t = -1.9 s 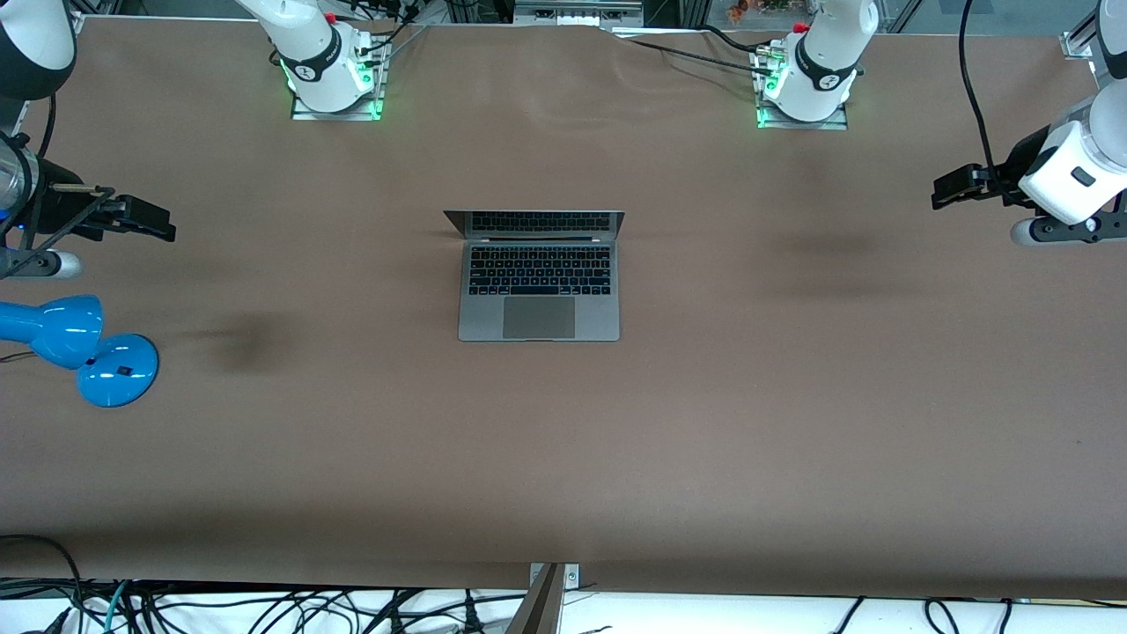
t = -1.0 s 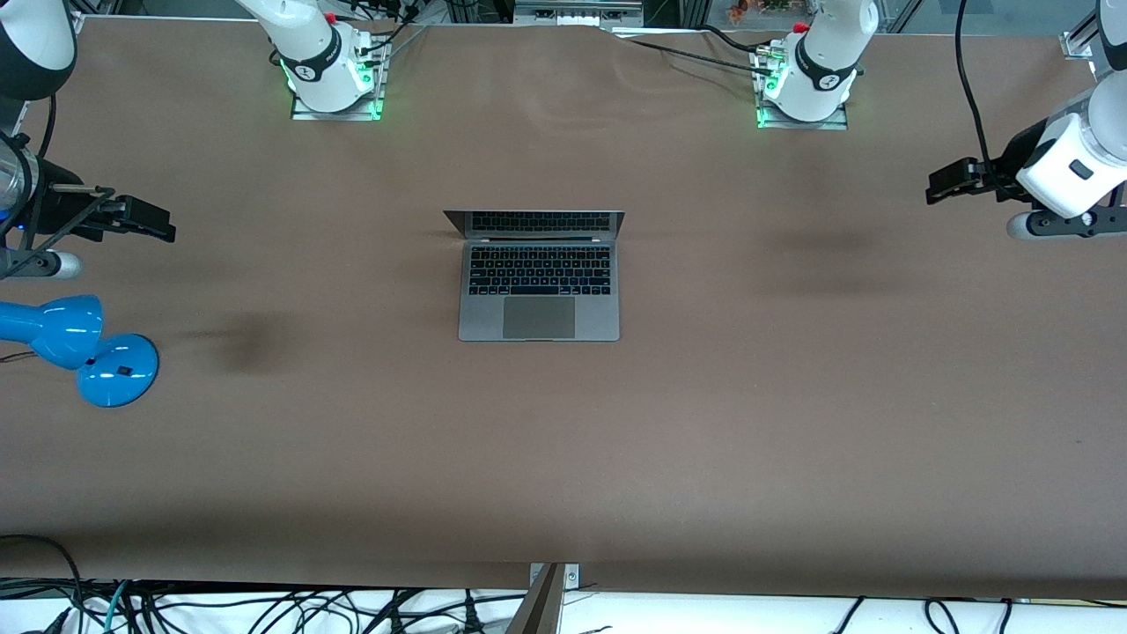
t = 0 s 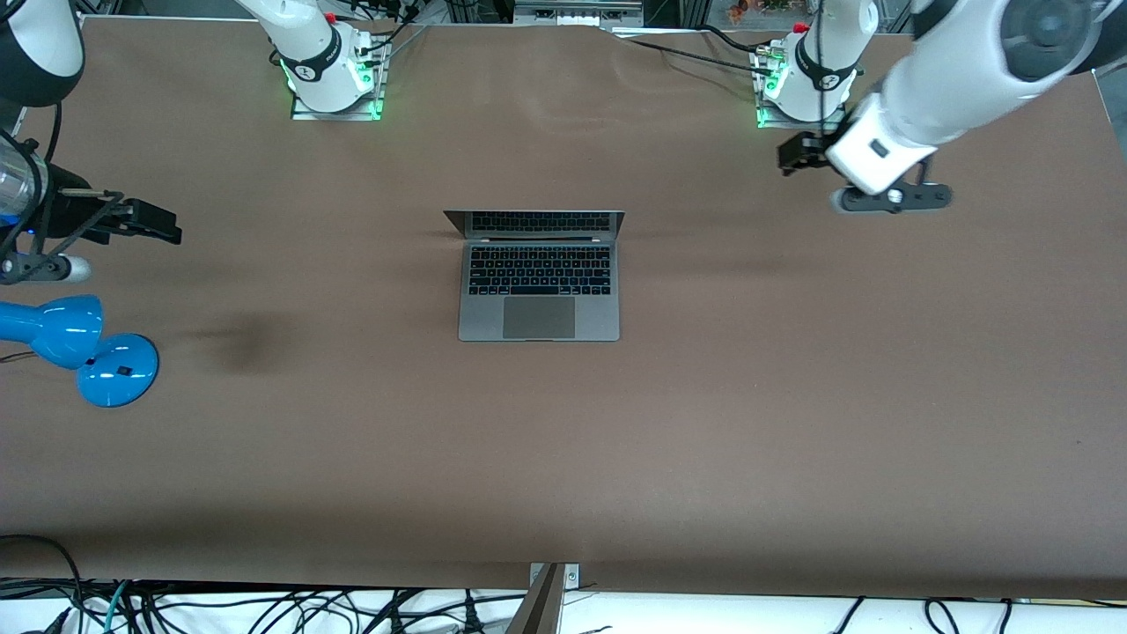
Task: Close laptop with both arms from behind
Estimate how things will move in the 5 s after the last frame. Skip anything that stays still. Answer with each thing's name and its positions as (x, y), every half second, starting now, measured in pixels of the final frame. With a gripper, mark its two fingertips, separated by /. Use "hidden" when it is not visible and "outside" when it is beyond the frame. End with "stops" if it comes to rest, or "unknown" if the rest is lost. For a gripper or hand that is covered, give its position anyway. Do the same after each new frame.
robot's left gripper: (787, 170)/(849, 168) (744, 166)/(805, 161) (693, 176)/(750, 169) (635, 174)/(689, 168) (607, 156)/(637, 154) (608, 161)/(609, 161) (600, 176)/(601, 176) (604, 201)/(604, 200) (600, 224)/(601, 224) (601, 234)/(602, 234) (603, 245)/(604, 245)
robot's right gripper: (112, 238)/(177, 238) (202, 237)/(264, 227) (312, 196)/(371, 194) (382, 175)/(436, 176) (434, 162)/(451, 163) (448, 168)/(457, 168) (455, 180)/(457, 180) (459, 193)/(459, 193) (461, 210)/(461, 210) (456, 233)/(457, 233) (457, 250)/(458, 250)

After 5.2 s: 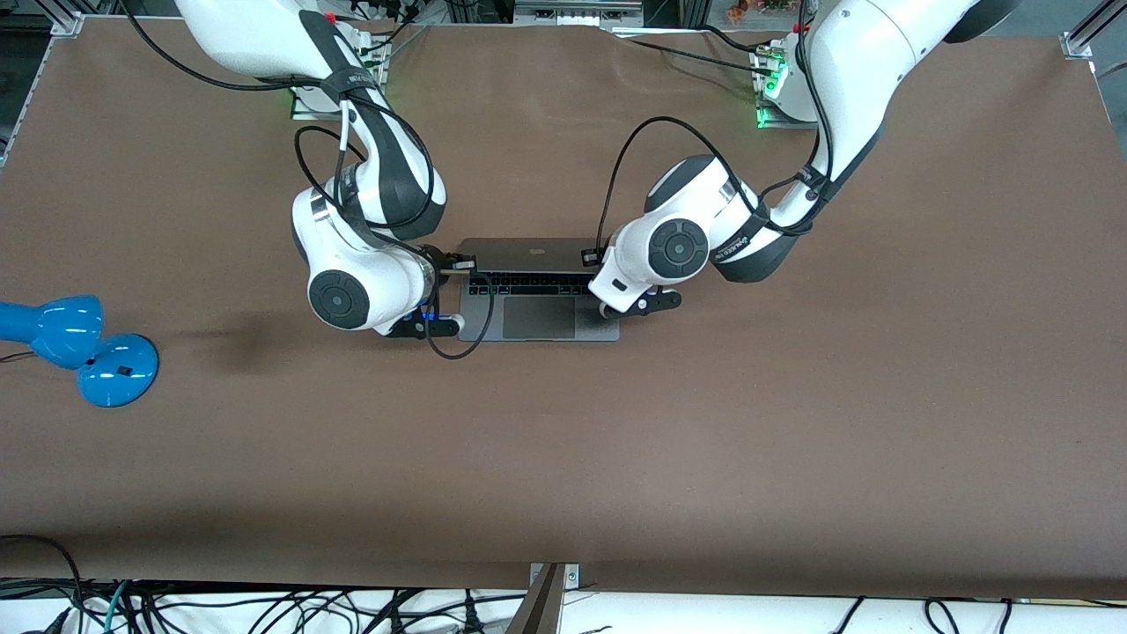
robot's left gripper: (606, 253)/(606, 253) (607, 272)/(608, 272) (605, 287)/(605, 286) (605, 294)/(606, 294) (605, 300)/(606, 300) (605, 301)/(605, 301) (604, 301)/(605, 301) (601, 313)/(625, 308) (652, 295)/(705, 284) (759, 282)/(821, 275) (846, 252)/(912, 245)
robot's right gripper: (456, 258)/(457, 258) (459, 276)/(460, 276) (456, 295)/(456, 295) (459, 309)/(460, 309) (468, 318)/(469, 318) (470, 322)/(471, 322) (471, 324)/(476, 324) (432, 325)/(469, 315) (364, 333)/(418, 320) (211, 302)/(274, 296) (122, 274)/(193, 275)

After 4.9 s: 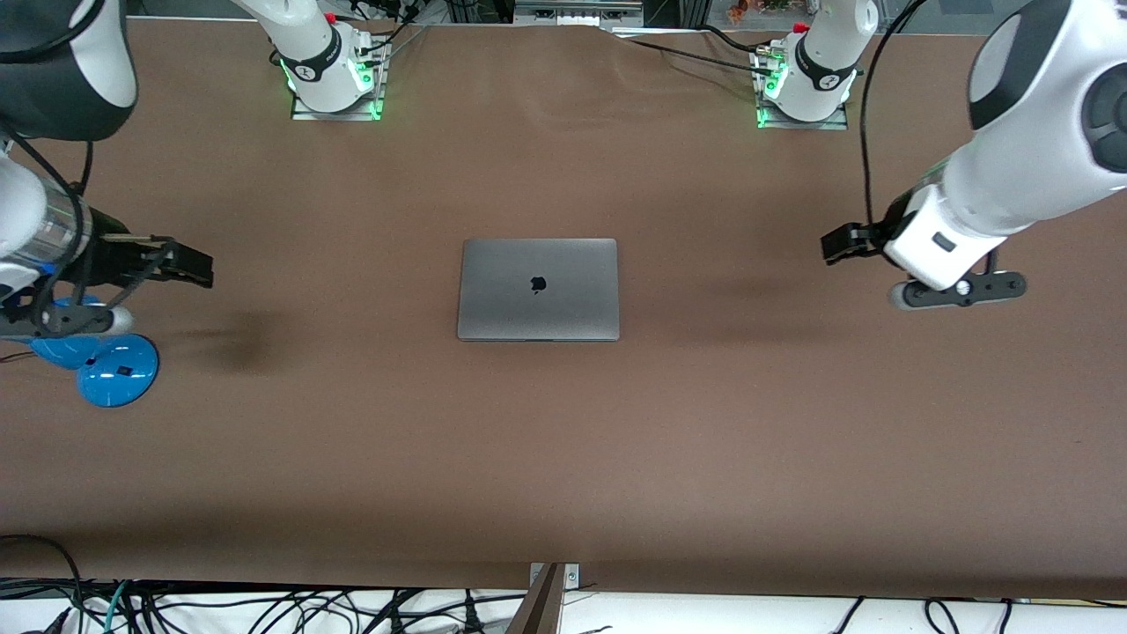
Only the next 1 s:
robot's left gripper: (828, 258)/(893, 251) (863, 241)/(930, 235) (892, 228)/(963, 223)
robot's right gripper: (136, 282)/(208, 281) (102, 252)/(173, 255) (107, 216)/(178, 218)

